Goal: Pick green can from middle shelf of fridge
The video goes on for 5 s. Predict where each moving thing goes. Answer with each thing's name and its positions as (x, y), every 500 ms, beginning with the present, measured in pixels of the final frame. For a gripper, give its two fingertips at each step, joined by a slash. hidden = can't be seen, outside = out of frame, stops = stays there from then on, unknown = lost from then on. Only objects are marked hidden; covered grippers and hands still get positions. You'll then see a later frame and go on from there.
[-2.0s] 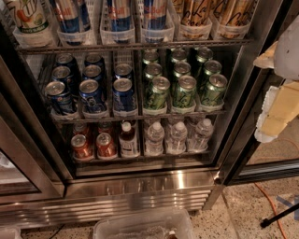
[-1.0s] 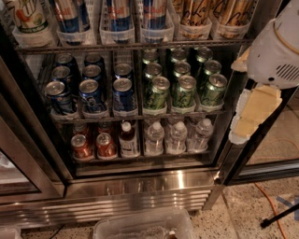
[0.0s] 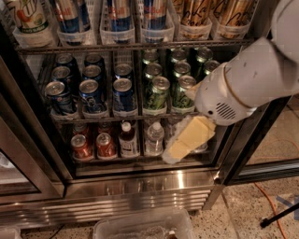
robot gripper: (167, 160)/(186, 93) (152, 174)/(180, 111) (141, 177)/(176, 120) (134, 165)/(175, 116) (125, 161)/(167, 112) (126, 160)/(171, 113) (129, 159)/(178, 114) (137, 161)/(193, 119) (143, 162)/(206, 121) (148, 157)/(214, 123) (157, 155)/(222, 126)

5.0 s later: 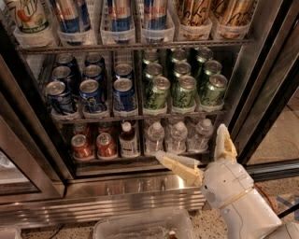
robot gripper: (157, 155)/(222, 126) (164, 145)/(227, 125) (170, 138)/(232, 122) (176, 137)/(236, 121) (176, 136)/(236, 120) (182, 134)/(240, 119) (187, 132)/(244, 119) (187, 131)/(245, 117) (185, 131)/(244, 114) (180, 130)/(240, 113) (181, 127)/(237, 113)

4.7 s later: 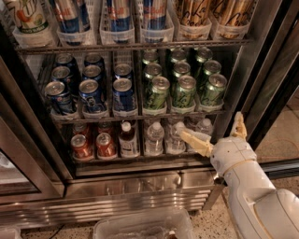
robot gripper: (178, 129)/(239, 113) (183, 126)/(235, 113) (189, 123)/(232, 114) (193, 121)/(228, 114) (197, 119)/(223, 114) (194, 117)/(225, 111) (194, 114)/(227, 108) (196, 111)/(229, 105) (198, 105)/(230, 100) (199, 99)/(230, 95) (198, 95)/(229, 92)

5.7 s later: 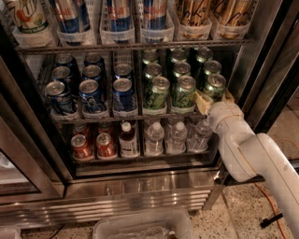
green LaCroix can: (213, 91) (213, 91) (213, 91) (213, 91) (215, 87) (218, 83) (219, 83) (214, 88) (212, 93) (210, 97) (208, 102)
green LaCroix can: (209, 77) (209, 77) (209, 77) (209, 77) (209, 77) (209, 78) (210, 81) (211, 86) (212, 88) (213, 89) (214, 91)
green LaCroix can: (201, 64) (201, 64) (201, 64) (201, 64) (201, 64) (202, 65) (203, 67) (205, 72) (206, 74) (206, 75) (207, 77)
green LaCroix can: (197, 53) (197, 53) (197, 53) (197, 53) (197, 53) (197, 53) (198, 56) (199, 60) (200, 62) stops
robot gripper: (196, 92)/(226, 90) (197, 91)/(225, 89) (198, 91)/(225, 89) (198, 91)/(225, 89) (199, 88)/(228, 86) (202, 84)/(231, 82) (202, 84)/(232, 80) (197, 92)/(229, 85) (195, 100)/(226, 89) (194, 107)/(223, 92) (193, 115)/(221, 95)

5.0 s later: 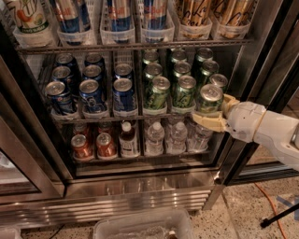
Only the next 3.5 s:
green LaCroix can: (208, 102) (204, 103) (200, 105) (189, 110) (181, 119) (172, 125) (169, 130) (169, 133)
robot gripper: (193, 115)/(221, 95) (189, 116)/(216, 96) (184, 117)/(211, 96) (171, 123)/(200, 100) (158, 130)/(191, 107) (151, 143)/(180, 113) (149, 152)/(176, 118) (151, 157)/(176, 120)

